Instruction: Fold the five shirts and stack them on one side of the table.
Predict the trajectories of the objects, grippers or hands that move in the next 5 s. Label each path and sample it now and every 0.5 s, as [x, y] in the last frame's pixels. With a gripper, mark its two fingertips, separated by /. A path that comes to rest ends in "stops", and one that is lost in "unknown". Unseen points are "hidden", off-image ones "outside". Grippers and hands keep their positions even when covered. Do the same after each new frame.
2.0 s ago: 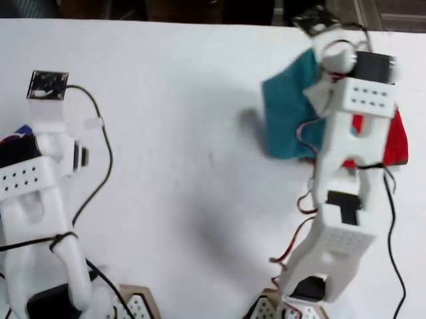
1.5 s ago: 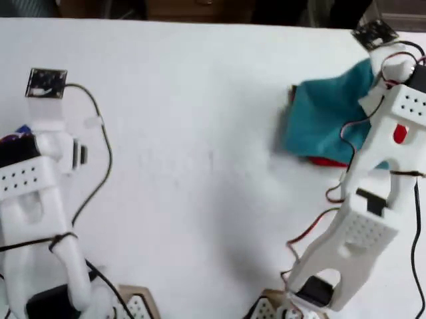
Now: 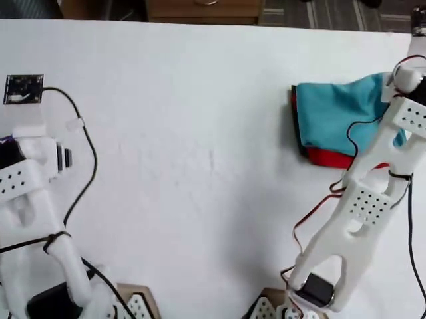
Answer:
blue shirt with white print: [13, 169] [13, 169] [13, 169] [13, 169] [13, 169] [13, 169] [13, 169] [13, 169] [13, 169] [32, 152] [63, 122]
left gripper: [45, 162]/[45, 156] [45, 162]/[45, 156] [45, 162]/[45, 156] [39, 165]/[35, 160] [29, 171]/[18, 170] [26, 180]/[13, 180] [19, 195]/[8, 191] [12, 209]/[3, 203] [6, 212]/[1, 207] [20, 175]/[17, 172] [47, 118]/[43, 114]
right gripper: [390, 88]/[395, 88] [377, 96]/[385, 96] [376, 97]/[388, 97] [374, 89]/[389, 90] [343, 98]/[359, 96] [296, 143]/[311, 136] [287, 179]/[299, 172] [277, 215]/[286, 209] [274, 229]/[282, 224] stops

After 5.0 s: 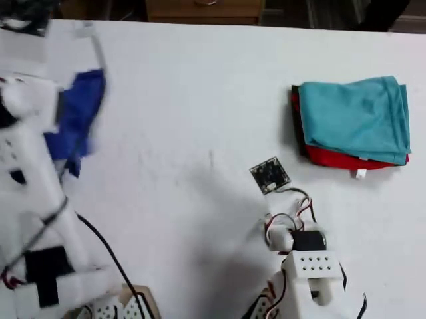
blue shirt with white print: [63, 122] [162, 150] [138, 175] [133, 163] [129, 148] [126, 144] [124, 140] [143, 125] [165, 112] [167, 112] [168, 110]
left gripper: [47, 118]/[43, 114] [114, 138]/[111, 134] [100, 147]/[97, 143] [83, 123]/[79, 120] [93, 115]/[85, 112] outside outside outside [11, 134]/[1, 138] stops
right gripper: [274, 229]/[282, 224] [274, 229]/[282, 224] [274, 229]/[282, 224] [264, 195]/[278, 187] [212, 169]/[227, 158] [194, 162]/[205, 154] [176, 154]/[183, 149] [204, 128]/[212, 124] [210, 114]/[223, 108] [160, 143]/[174, 133] [166, 148]/[174, 142]

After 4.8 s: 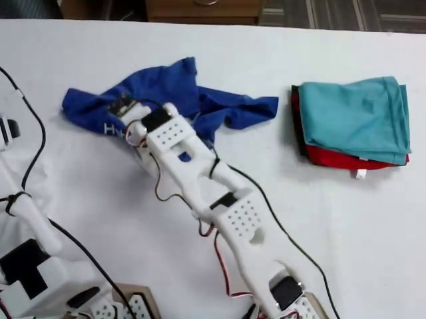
blue shirt with white print: [167, 112] [170, 108] [185, 120] [205, 144] [206, 144] [211, 144] [212, 145] [213, 149] [201, 154] stops
left gripper: [11, 134]/[1, 138] [11, 134]/[1, 138] [34, 136]/[15, 139] [103, 164]/[77, 145] [144, 206]/[130, 176] [157, 207]/[146, 184] [155, 205]/[149, 192] [138, 189]/[134, 184] [104, 181]/[100, 177] [125, 193]/[109, 181] [132, 207]/[119, 193]
right gripper: [152, 161]/[162, 153] [186, 128]/[192, 125] [209, 122]/[214, 118] [263, 148]/[268, 144] [268, 149]/[274, 145] [282, 148]/[287, 144] [281, 151]/[288, 146] [279, 163]/[295, 154] [277, 173]/[293, 165] stops

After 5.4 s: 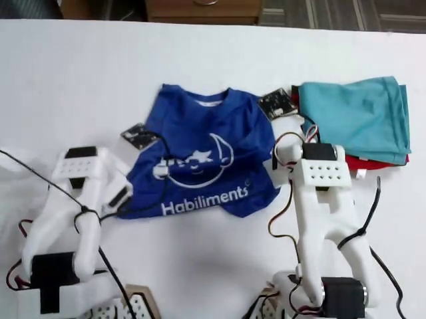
blue shirt with white print: [200, 155] [197, 158] [194, 161] stops
left gripper: [121, 208]/[116, 202] [107, 198]/[102, 192] [93, 187]/[88, 183] [93, 187]/[88, 183] [93, 187]/[88, 183] [92, 185]/[87, 180] [87, 173]/[83, 169] [89, 177]/[85, 172] [89, 176]/[84, 171] [86, 171]/[81, 166] [83, 166]/[78, 162]
right gripper: [276, 174]/[292, 166] [233, 150]/[248, 142] [190, 125]/[205, 118] [187, 131]/[202, 124] [188, 138]/[197, 134] [196, 124]/[202, 122] [207, 113]/[213, 110] [188, 132]/[203, 125] [193, 130]/[200, 127] [209, 97]/[215, 95] [243, 92]/[249, 90]

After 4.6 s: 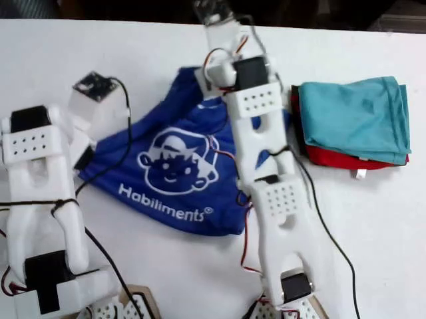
blue shirt with white print: [193, 158] [192, 160] [216, 167] [216, 167] [216, 167] stops
left gripper: [85, 170]/[81, 165] [83, 165]/[78, 161] [119, 213]/[100, 182] [139, 203]/[123, 182] [159, 194]/[146, 183] [161, 189]/[147, 179] [163, 183]/[148, 174] [164, 177]/[149, 170] [167, 175]/[153, 167] [162, 171]/[157, 167] [161, 171]/[156, 167]
right gripper: [212, 91]/[218, 88] [251, 92]/[257, 90] [298, 138]/[304, 136] [296, 142]/[303, 140] [295, 147]/[302, 145] [295, 147]/[302, 145] [295, 147]/[302, 145] [295, 147]/[302, 145] [295, 147]/[302, 145] [295, 147]/[302, 145] [293, 160]/[300, 158]

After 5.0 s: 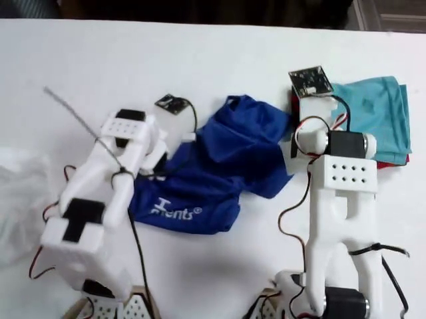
blue shirt with white print: [214, 169] [212, 169] [212, 169] [206, 152] [200, 136] [194, 124] [194, 131] [195, 162] [194, 169] [194, 150] [194, 150]
left gripper: [161, 171]/[156, 167] [153, 167]/[148, 162] [152, 167]/[148, 163] [123, 132]/[118, 128] [93, 97]/[87, 94] [64, 68]/[57, 66] [49, 72]/[41, 70] [32, 101]/[23, 100] [45, 101]/[38, 99] [85, 71]/[78, 69] [99, 75]/[93, 72]
right gripper: [293, 160]/[300, 158] [294, 158]/[300, 156] [294, 155]/[300, 153] [305, 115]/[313, 113] [317, 76]/[325, 74] [330, 44]/[339, 42] [353, 62]/[364, 59] [376, 95]/[389, 91] [348, 85]/[360, 81] [289, 45]/[296, 42] [268, 58]/[275, 55]

